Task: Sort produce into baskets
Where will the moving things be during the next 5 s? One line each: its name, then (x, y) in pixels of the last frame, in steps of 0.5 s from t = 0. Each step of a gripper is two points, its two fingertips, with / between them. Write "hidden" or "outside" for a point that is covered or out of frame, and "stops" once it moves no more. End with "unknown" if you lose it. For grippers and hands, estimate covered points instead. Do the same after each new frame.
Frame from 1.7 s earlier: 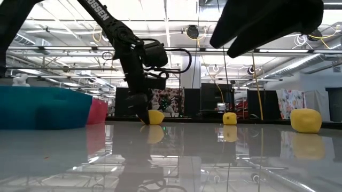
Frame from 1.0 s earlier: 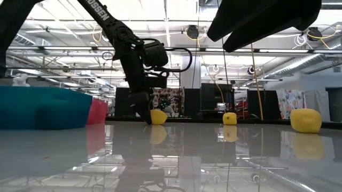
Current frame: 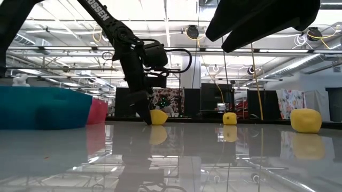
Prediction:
yellow lemon: (156, 117) (158, 117) (160, 117) (161, 117) (161, 117) (161, 116) (162, 111) (162, 107) (75, 41) hidden hidden
robot's left gripper: (151, 120)/(150, 123) (152, 121)/(149, 123) (155, 117)/(153, 117) (160, 93)/(159, 91) (165, 98)/(167, 98) (164, 116)/(168, 117) (164, 118)/(167, 119) (166, 108)/(168, 107) (108, 38)/(101, 24) outside outside
robot's right gripper: (210, 41)/(224, 52) (207, 43)/(222, 53) (205, 45)/(218, 53) (200, 41)/(214, 50) (202, 43)/(214, 50) (202, 42)/(214, 50) (202, 43)/(215, 51) (203, 44)/(215, 51) (201, 42)/(214, 50) (193, 34)/(208, 46) (191, 31)/(206, 45)

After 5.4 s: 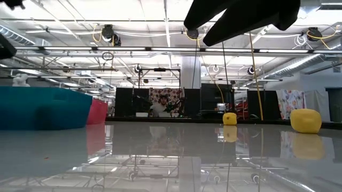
yellow lemon: (230, 118) (230, 118) (230, 118) (230, 118) (230, 118) (230, 118) (230, 118) (230, 118) (229, 115) (203, 88) (118, 45)
robot's left gripper: outside outside outside (150, 2)/outside (155, 16)/(147, 4) (155, 17)/(145, 6) (155, 17)/(145, 5) (155, 16)/(145, 4) (155, 18)/(145, 6) (140, 33)/(135, 25) (130, 30)/(125, 20)
robot's right gripper: (189, 32)/(205, 46) (211, 17)/(222, 26) (248, 29)/(259, 35) (261, 91)/(275, 91) (228, 101)/(239, 104) (221, 111)/(232, 113) (220, 111)/(239, 112) (217, 123)/(237, 124) (223, 124)/(234, 123) (198, 97)/(209, 100) (120, 24)/(131, 41)

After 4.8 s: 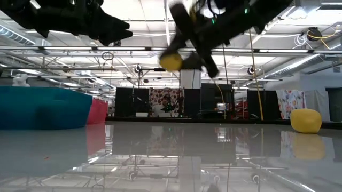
yellow lemon: (171, 61) (38, 22) hidden hidden hidden hidden hidden hidden hidden hidden hidden
yellow lemon: (306, 121) (306, 121) (306, 121) (306, 121) (306, 121) (306, 121) (306, 121) (306, 121) (297, 117) (257, 96) (126, 44)
robot's left gripper: (133, 34)/(129, 26) (121, 10)/outside outside outside outside outside outside outside outside (131, 11)/outside (128, 21)/(113, 6)
robot's right gripper: (161, 61)/(170, 72) (20, 14)/(49, 35) outside outside (177, 33)/(194, 39) (250, 60)/(274, 60) (282, 101)/(313, 99) (290, 109)/(321, 105) (287, 129)/(318, 128) (266, 116)/(285, 116) (118, 10)/(132, 31)

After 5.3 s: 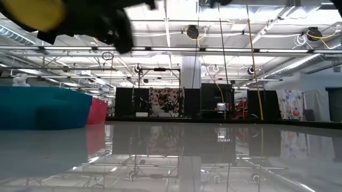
robot's left gripper: (112, 16)/outside (112, 14)/outside (111, 12)/outside (112, 10)/outside (118, 13)/outside (119, 10)/outside (123, 13)/outside (128, 13)/(112, 0) (121, 5)/outside (113, 5)/(111, 3) (114, 8)/(114, 8)
robot's right gripper: outside/(41, 17) outside outside outside/(41, 5) (161, 41)/(170, 41) (208, 40)/(209, 40) (220, 65)/(220, 65) (228, 69)/(228, 69) (223, 65)/(223, 65) (233, 71)/(233, 71) (252, 64)/(252, 64)

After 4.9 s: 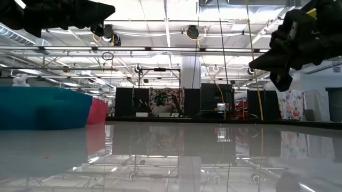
robot's left gripper: (114, 8)/(114, 8) (113, 16)/(112, 16) (111, 10)/(111, 9) (116, 11)/(116, 11) (122, 12)/(122, 12) (131, 17)/(130, 17) (138, 58)/(138, 58) (137, 62)/(137, 62) stops
robot's right gripper: (248, 66)/(248, 66) (258, 56)/(258, 56) (261, 57)/(261, 57) (262, 57)/(262, 57) (266, 63)/(266, 63) stops

